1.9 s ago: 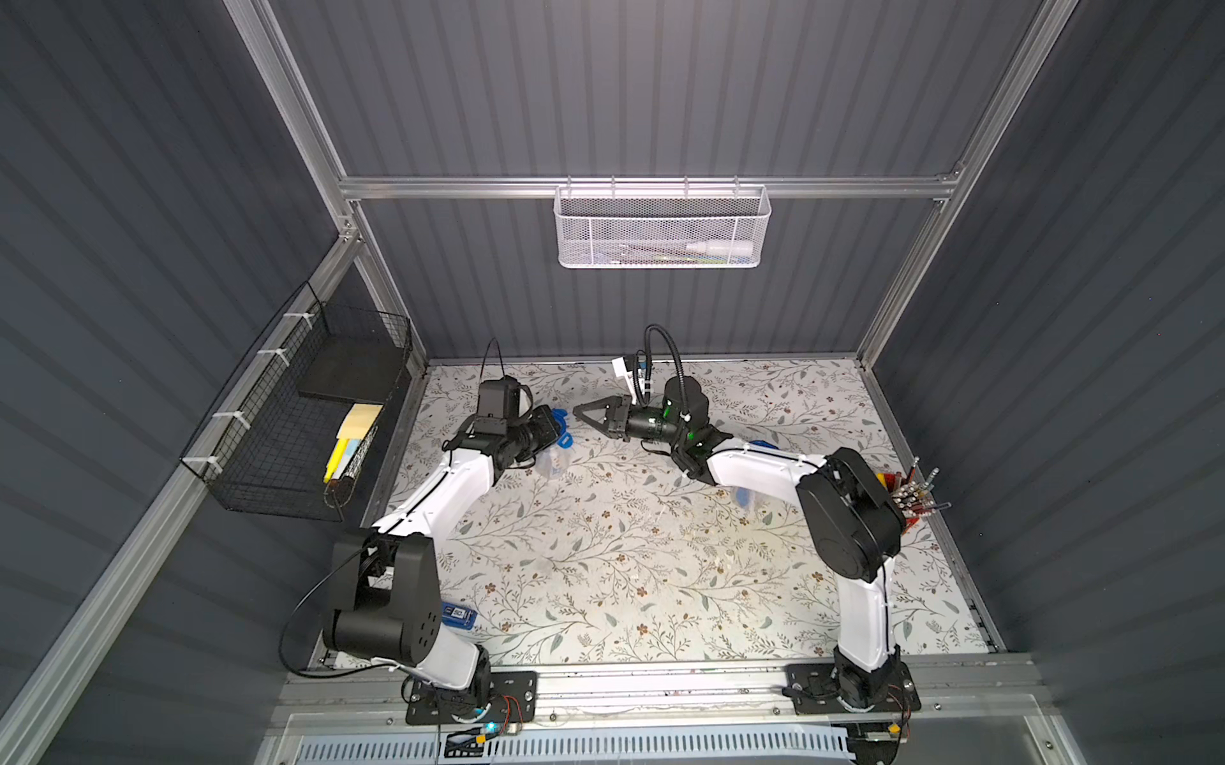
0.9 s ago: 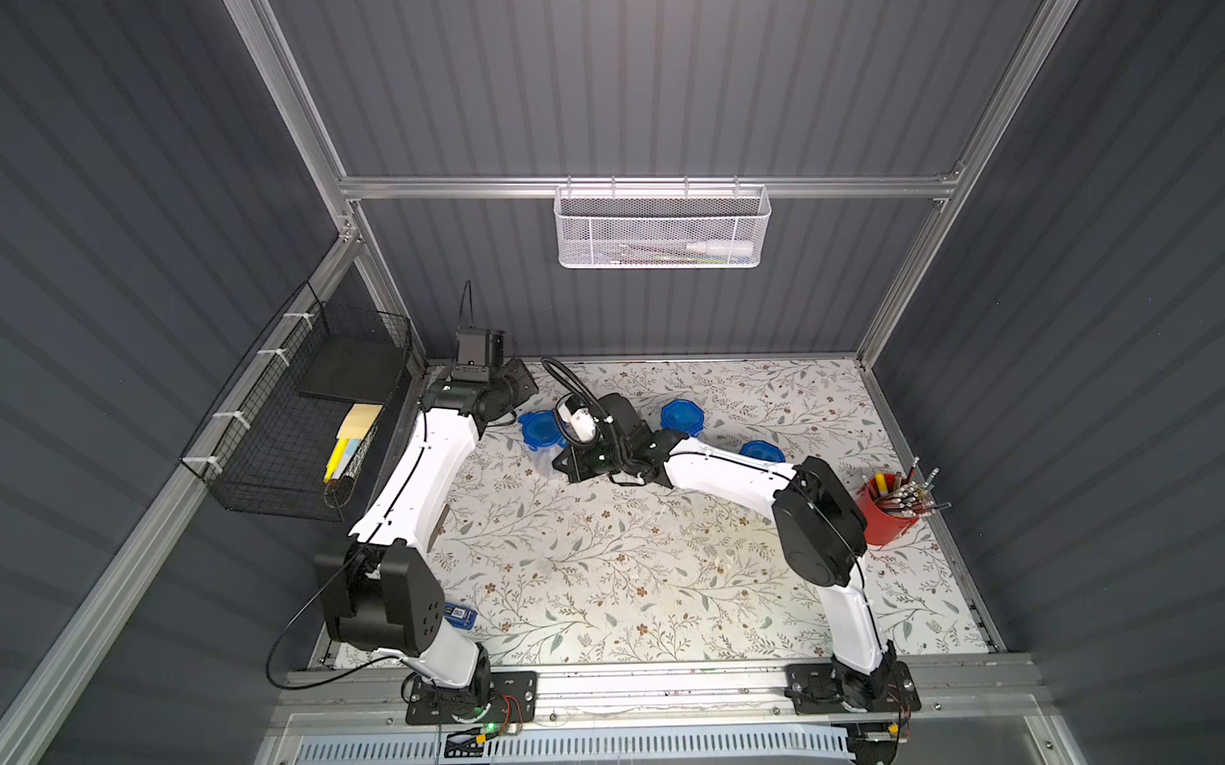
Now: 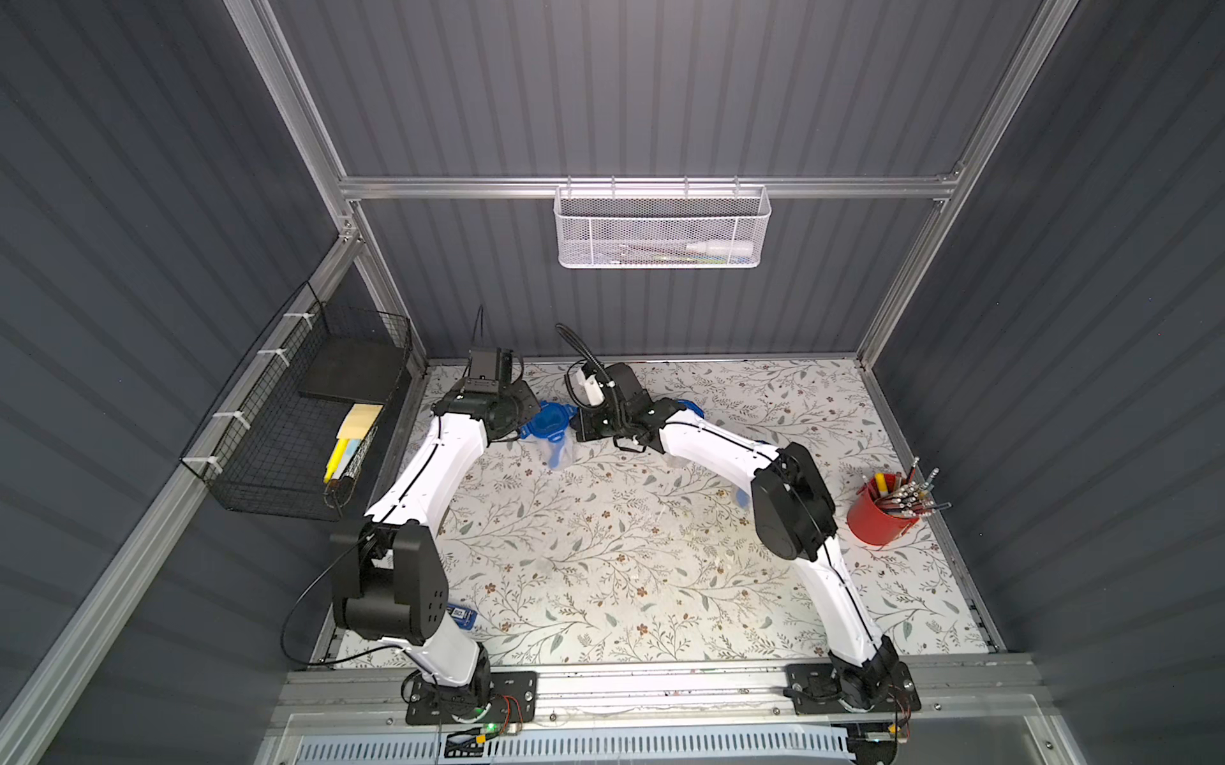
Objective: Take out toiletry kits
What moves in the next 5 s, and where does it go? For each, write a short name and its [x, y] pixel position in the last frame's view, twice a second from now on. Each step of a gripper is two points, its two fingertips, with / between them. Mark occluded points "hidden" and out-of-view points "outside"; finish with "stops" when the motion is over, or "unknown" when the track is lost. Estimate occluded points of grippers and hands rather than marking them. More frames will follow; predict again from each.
robot's left gripper: [525, 408]/[525, 408] [534, 409]/[534, 409] [556, 403]/[556, 403] stops
robot's right gripper: [569, 423]/[571, 423] [561, 400]/[562, 400] [573, 406]/[574, 406] [575, 401]/[587, 403] [562, 414]/[574, 421] stops

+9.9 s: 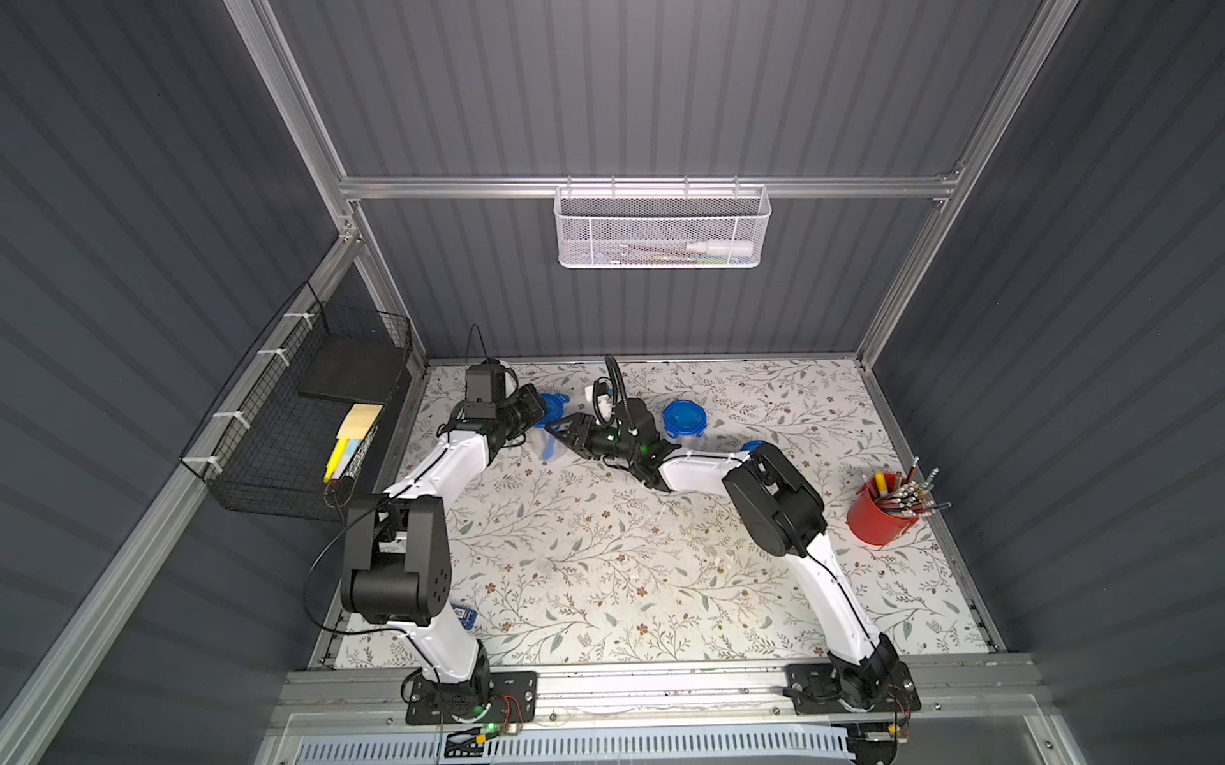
robot's right gripper: [544, 426]/[554, 435] [541, 427]/[551, 435] [540, 425]/[549, 432] [540, 427]/[548, 433] [541, 424]/[549, 430] [556, 410]/[565, 413] [559, 393]/[576, 400] [553, 403]/[568, 412] [550, 391]/[559, 397] [556, 397]/[557, 398] [545, 384]/[547, 385]

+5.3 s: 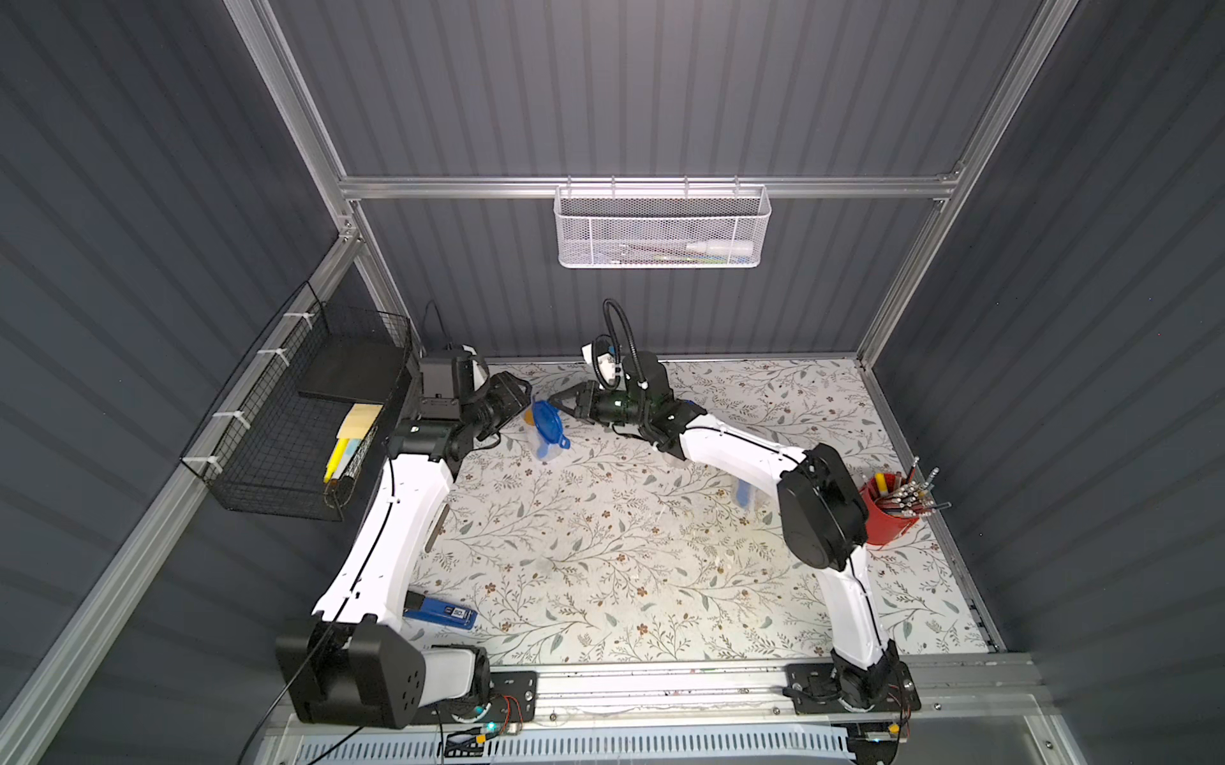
blue clip lid: [549, 425] hidden hidden hidden hidden [534, 557] stops
clear plastic container: [544, 432] [544, 432] [544, 432] [544, 432] [544, 432] [545, 433] [548, 433] [551, 434] [583, 429] [607, 430] [607, 444]
blue toothbrush: [544, 444] [545, 443] [545, 442] [545, 442] [546, 442] [549, 441] [552, 441] [554, 440] [588, 437] [612, 439] [611, 451]
slim orange-capped bottle: [536, 430] [536, 430] [536, 430] [536, 430] [537, 430] [539, 430] [542, 430] [545, 430] [575, 426] [598, 428] [599, 442]
wide orange-capped bottle: hidden hidden [545, 426] [545, 426] [545, 426] [547, 426] [550, 426] [553, 426] [584, 421] [607, 423] [607, 438]
robot's left gripper: [511, 401]/[529, 385] [489, 405]/[525, 374] [492, 407]/[528, 376] [477, 394]/[516, 362] [484, 407]/[523, 375] [496, 428]/[532, 403] [519, 417]/[528, 411] [519, 418]/[524, 416] [562, 421]/[566, 418] [577, 419]/[580, 416] [580, 433]/[584, 429]
robot's right gripper: [549, 401]/[550, 402] [597, 472]/[600, 471] [590, 512]/[593, 510] [521, 547]/[523, 544] [509, 581]/[526, 561] [562, 498]/[578, 489] [585, 497]/[602, 488] [587, 497]/[605, 488] [596, 493]/[628, 470] [618, 478]/[653, 451] [597, 465]/[628, 440]

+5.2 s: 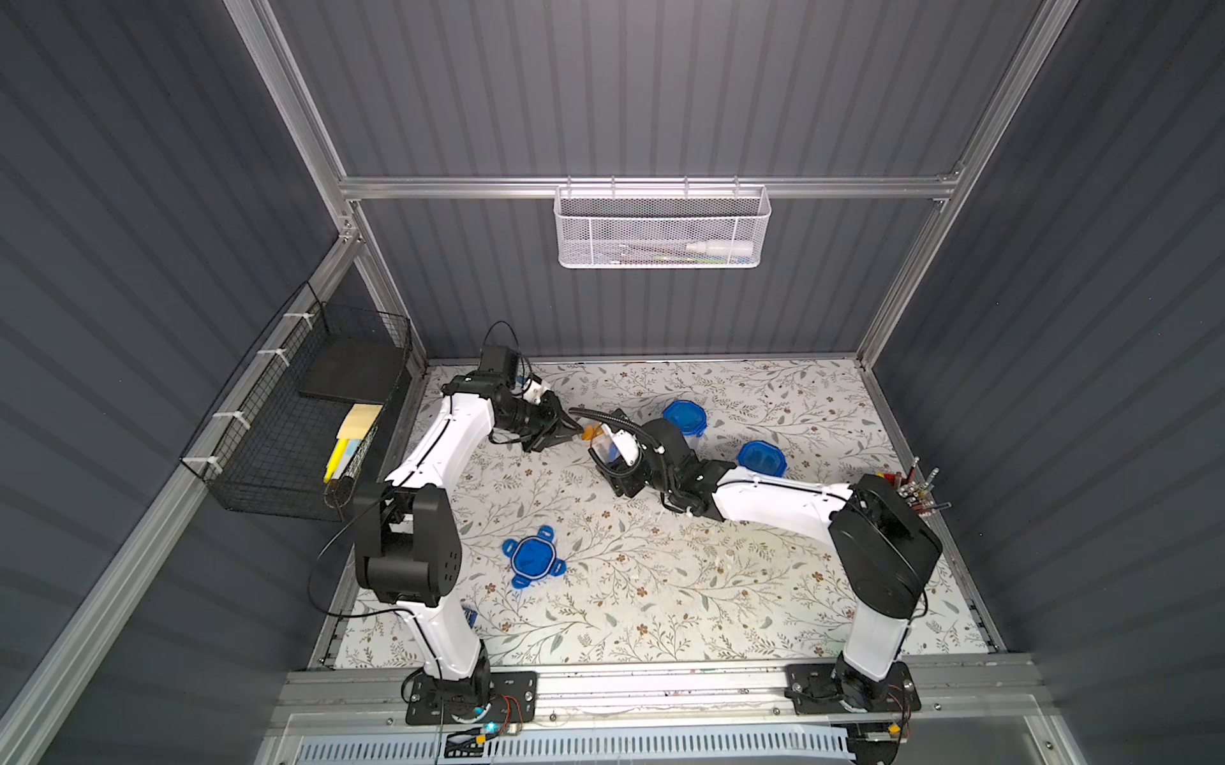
clear plastic container: [607, 449] [613, 461] [623, 479] [622, 481] [620, 483] [614, 479] [610, 469] [617, 463] [628, 462] [627, 463] [588, 454]
blue toothbrush: [611, 455] [617, 466] [622, 481] [616, 484] [614, 485] [609, 481] [603, 472] [600, 469] [583, 454] [568, 440] [567, 439]
slim orange-capped bottle: [599, 448] [606, 462] [620, 486] hidden hidden hidden hidden hidden hidden [591, 477] [588, 481]
robot's left gripper: [581, 434]/[585, 431] [580, 458]/[589, 449] [565, 462]/[592, 436] [555, 455]/[587, 428] [552, 446]/[585, 419] [552, 444]/[585, 418] [553, 444]/[586, 418] [554, 443]/[586, 416] [554, 442]/[586, 415] [554, 443]/[586, 416] [530, 434]/[567, 408]
robot's right gripper: [598, 467]/[624, 445] [605, 486]/[629, 466] [613, 498]/[638, 483] [610, 492]/[648, 471] [616, 518]/[650, 495] [614, 506]/[640, 488] [610, 493]/[636, 474] [626, 506]/[652, 488] [635, 509]/[662, 491] [651, 516]/[679, 499] [607, 489]/[635, 477]

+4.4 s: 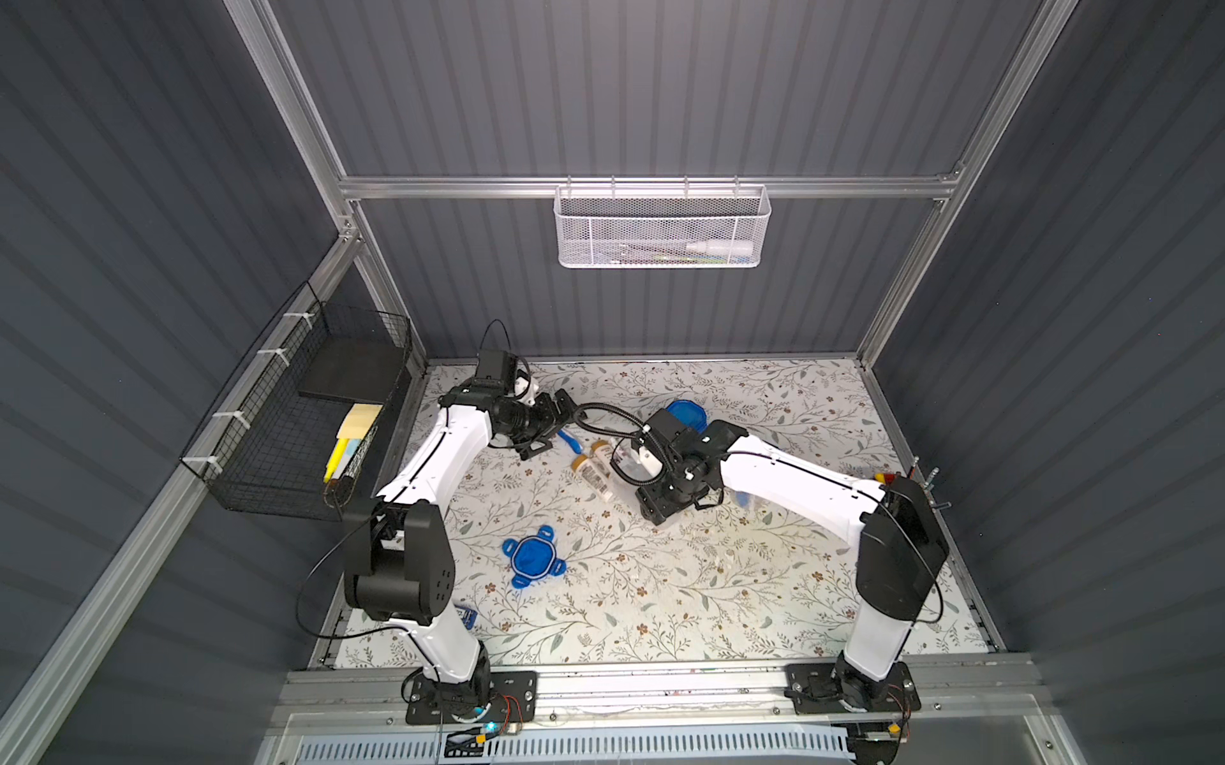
clear plastic container: [637, 465] [598, 457] [560, 452] [523, 471] [515, 478] [517, 481] [517, 482] hidden hidden hidden hidden
robot's left gripper: [554, 443]/[586, 416] [543, 440]/[578, 414] [501, 431]/[543, 404] [463, 444]/[511, 415] [458, 450]/[507, 421] [463, 446]/[511, 418] [539, 418]/[584, 400] [611, 414]/[653, 401] [646, 420]/[686, 409] [649, 428]/[687, 415] [651, 434]/[689, 422]
robot's right gripper: [646, 514]/[674, 498] [628, 501]/[655, 487] [561, 481]/[588, 470] [514, 492]/[541, 482] [501, 502]/[537, 490] [518, 474]/[553, 456] [624, 418]/[662, 410] [681, 411]/[717, 411] [687, 409]/[718, 416] [686, 410]/[711, 419] [684, 411]/[702, 419]

